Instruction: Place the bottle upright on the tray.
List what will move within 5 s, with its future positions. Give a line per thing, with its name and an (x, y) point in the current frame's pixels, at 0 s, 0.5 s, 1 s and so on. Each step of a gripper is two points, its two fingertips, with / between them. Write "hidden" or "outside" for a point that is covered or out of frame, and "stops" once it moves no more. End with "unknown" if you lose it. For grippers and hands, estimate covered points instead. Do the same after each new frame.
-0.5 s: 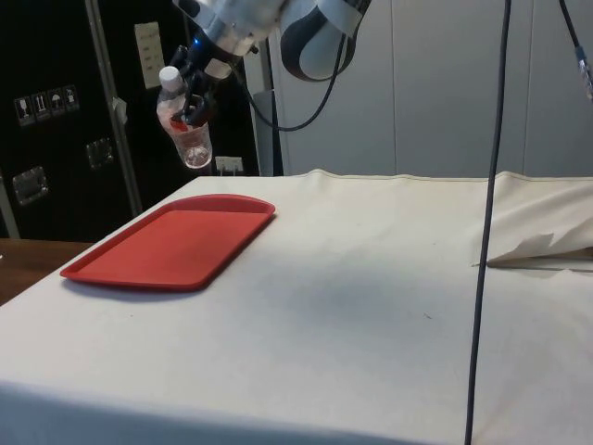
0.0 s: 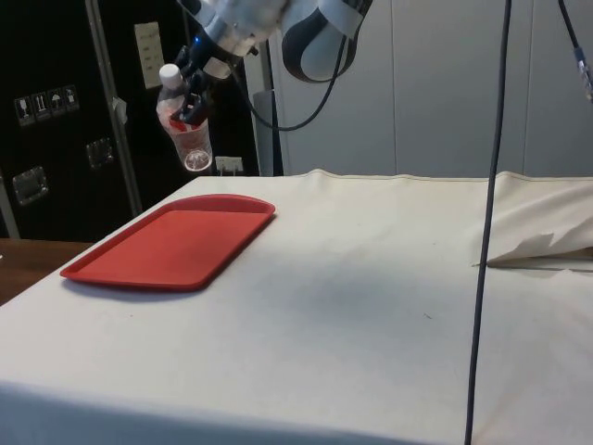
clear plastic bottle with white cap: (184, 123) (185, 126) (186, 129) (187, 131) (188, 132) (187, 134) (186, 142) (184, 153) (185, 156) (186, 161) (188, 171)
black robot gripper: (182, 121)/(169, 104) (181, 124)/(170, 107) (180, 126)/(172, 110) (179, 127)/(173, 111) (178, 126)/(174, 112) (175, 127)/(174, 114) (172, 134)/(173, 121) (170, 143)/(172, 130) (170, 146)/(173, 133) (171, 152)/(174, 139) (172, 161)/(175, 148)

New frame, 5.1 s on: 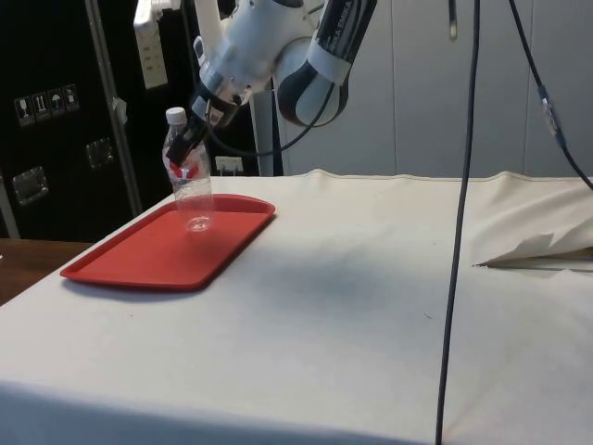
black robot gripper: (172, 163)/(175, 149) (171, 165)/(175, 151) (171, 167)/(174, 153) (170, 168)/(173, 155) (168, 169)/(172, 156) (166, 171)/(171, 155) (164, 174)/(171, 154) (161, 176)/(172, 150) (156, 158)/(167, 133) (152, 138)/(164, 114) (145, 113)/(158, 91)

